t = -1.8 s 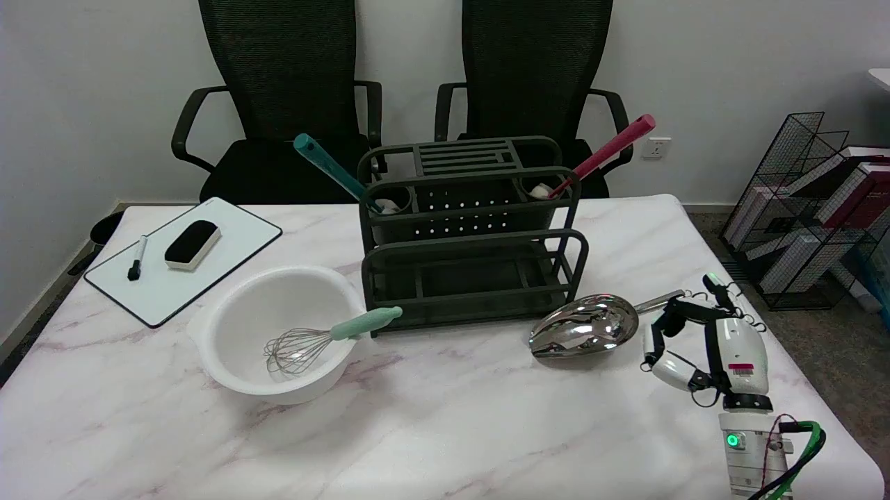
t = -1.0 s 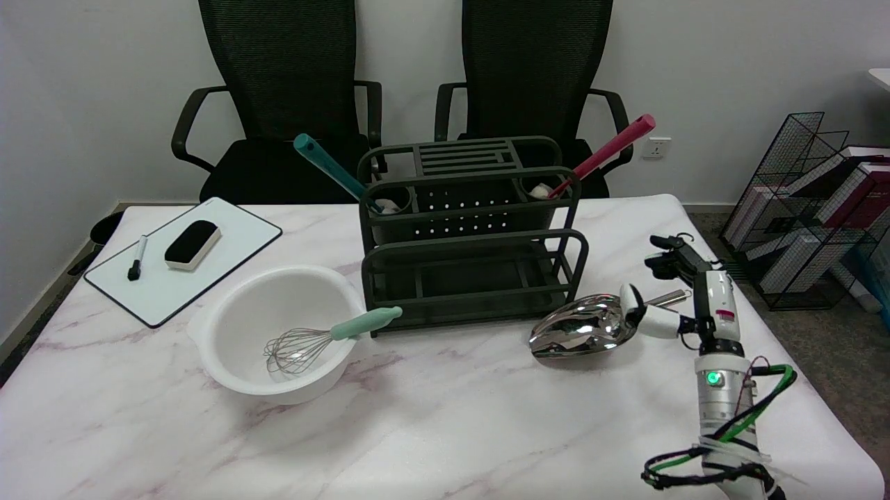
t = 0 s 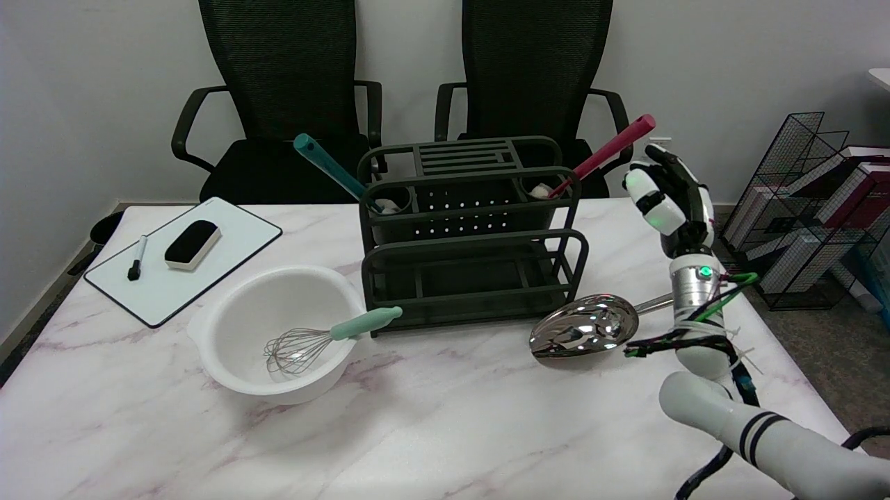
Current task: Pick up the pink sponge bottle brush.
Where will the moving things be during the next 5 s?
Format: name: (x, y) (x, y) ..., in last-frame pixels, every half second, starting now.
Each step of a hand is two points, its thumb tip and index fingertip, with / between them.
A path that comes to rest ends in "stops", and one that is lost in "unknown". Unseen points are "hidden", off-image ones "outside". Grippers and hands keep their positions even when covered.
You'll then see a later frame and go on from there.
five-fingered robot hand: (631, 174)/(648, 149) (623, 149)/(636, 127) (613, 126)/(622, 107) (598, 114)/(604, 97) (587, 108)/(584, 100) (578, 100)/(564, 115) (570, 92)/(544, 131) (569, 90)/(552, 133) (570, 92)/(566, 131) (573, 96)/(576, 133) (574, 96)/(578, 136)

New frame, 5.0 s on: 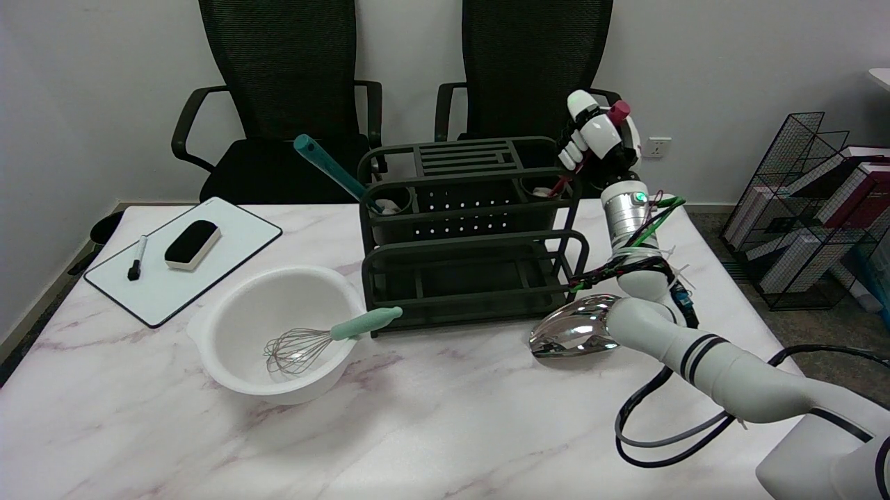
pink sponge bottle brush: (574, 162) (572, 160) (569, 156) (564, 151) (558, 146) (555, 143) (559, 135) (563, 128) (569, 123) (578, 120) (585, 114)
five-fingered robot hand: (574, 96)/(578, 136) (571, 92)/(575, 134) (568, 87)/(572, 131) (560, 80)/(568, 125) (548, 75)/(560, 121) (542, 72)/(555, 118) (548, 61)/(560, 109) (553, 51)/(566, 100) (560, 45)/(574, 95) (573, 40)/(585, 93) (582, 32)/(593, 87)

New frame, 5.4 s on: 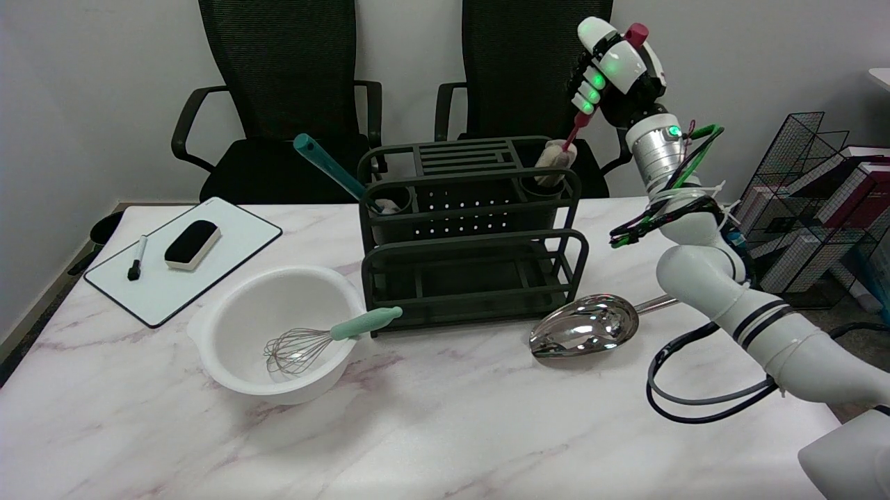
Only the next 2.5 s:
pink sponge bottle brush: (588, 106) (588, 94) (607, 88) (632, 91) (661, 100) (679, 106)
five-fingered robot hand: (585, 22)/(597, 78) (584, 10)/(597, 67) (607, 4)/(617, 61) (637, 6)/(643, 64) (671, 14)/(672, 73) (691, 18)/(690, 79)

